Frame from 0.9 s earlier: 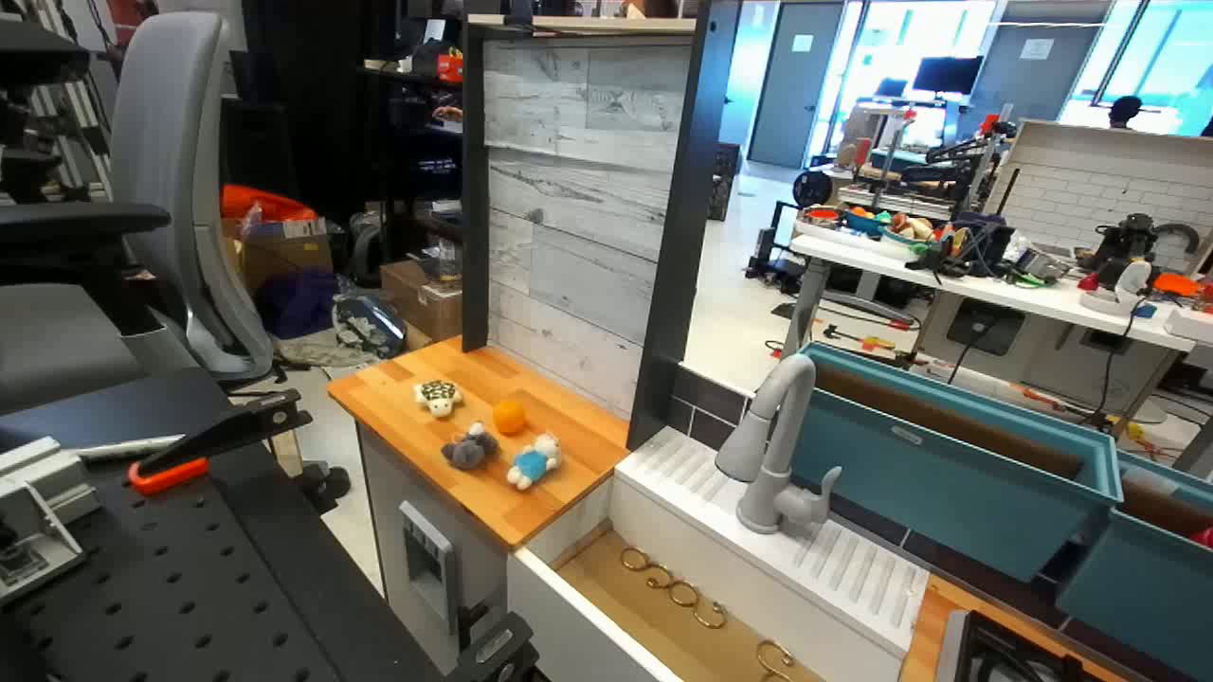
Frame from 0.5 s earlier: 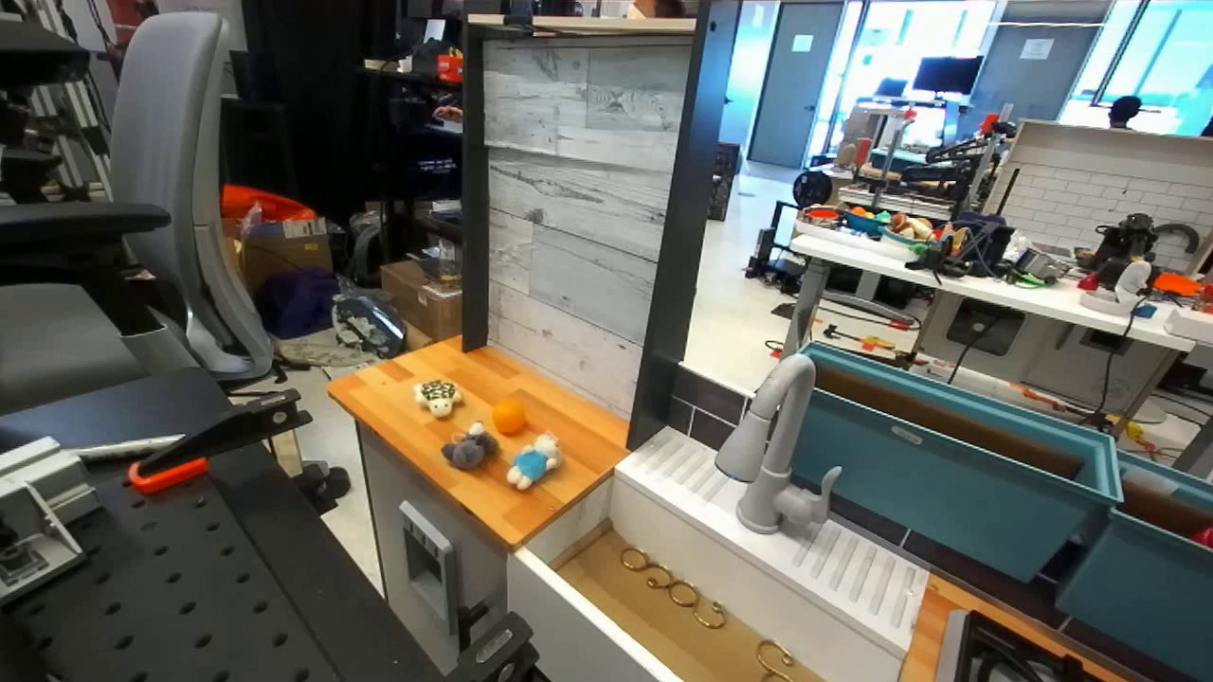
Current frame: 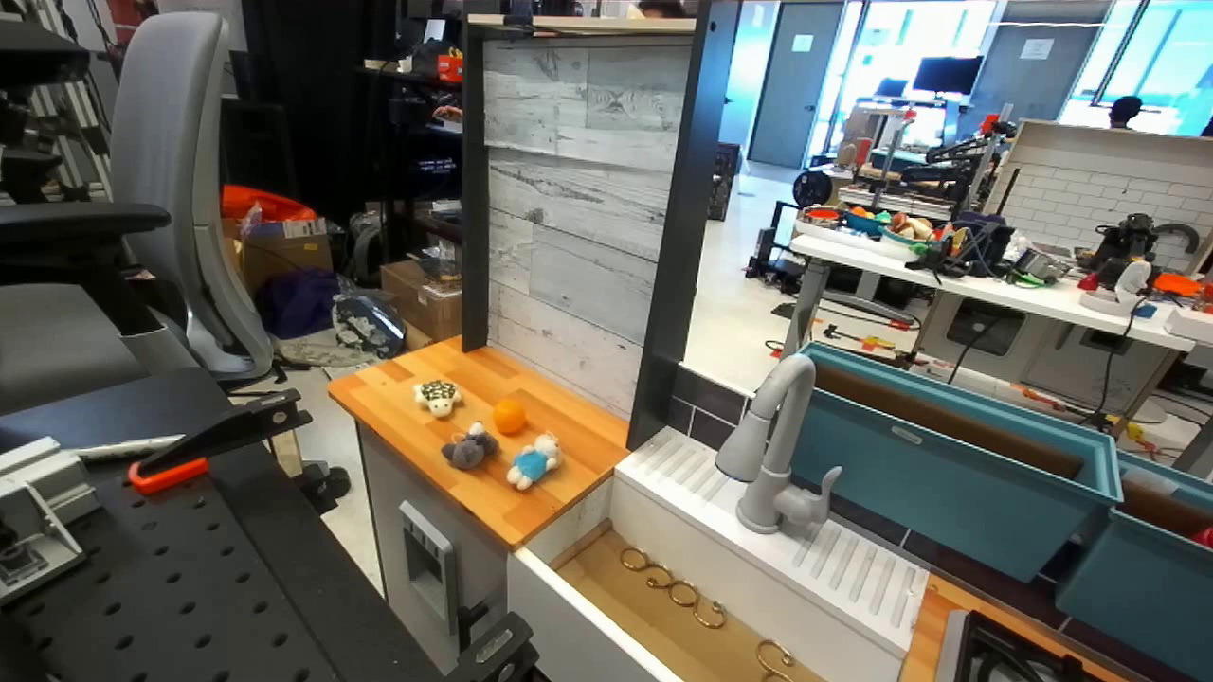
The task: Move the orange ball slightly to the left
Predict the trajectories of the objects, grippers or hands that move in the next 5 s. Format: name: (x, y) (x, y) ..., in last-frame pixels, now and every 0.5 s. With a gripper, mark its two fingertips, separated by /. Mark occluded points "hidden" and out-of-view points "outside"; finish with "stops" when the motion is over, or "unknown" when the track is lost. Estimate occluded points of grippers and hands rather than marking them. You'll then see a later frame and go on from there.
black robot gripper: outside outside outside (400, 210)/(474, 232) (462, 304)/(527, 335) (488, 341)/(550, 374) (484, 365)/(542, 394) (478, 384)/(534, 409) (481, 400)/(527, 418) (483, 416)/(520, 428) (489, 404)/(519, 413)

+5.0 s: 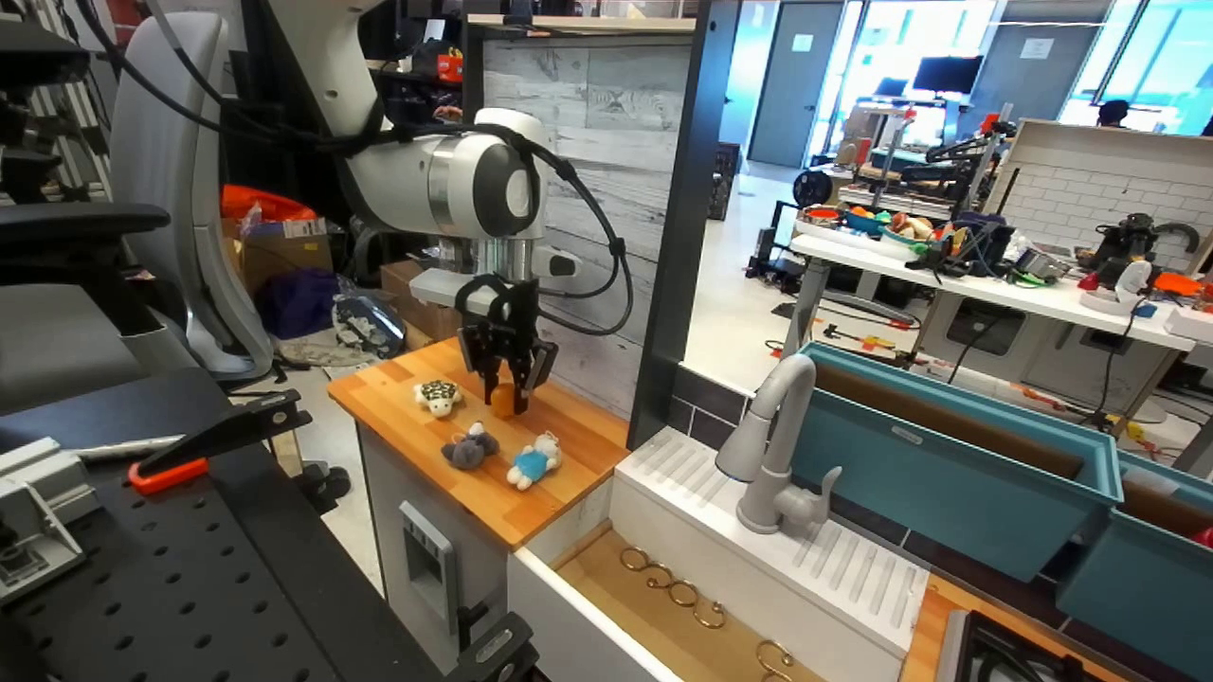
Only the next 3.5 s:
orange ball: (504, 400) (490, 373) (482, 377) stops
black robot gripper: (489, 404)/(519, 413) (475, 377)/(507, 386) (465, 381)/(498, 391) (463, 383)/(501, 394) (460, 380)/(506, 394) (457, 376)/(511, 394) (449, 386)/(507, 411) (438, 413)/(495, 445)

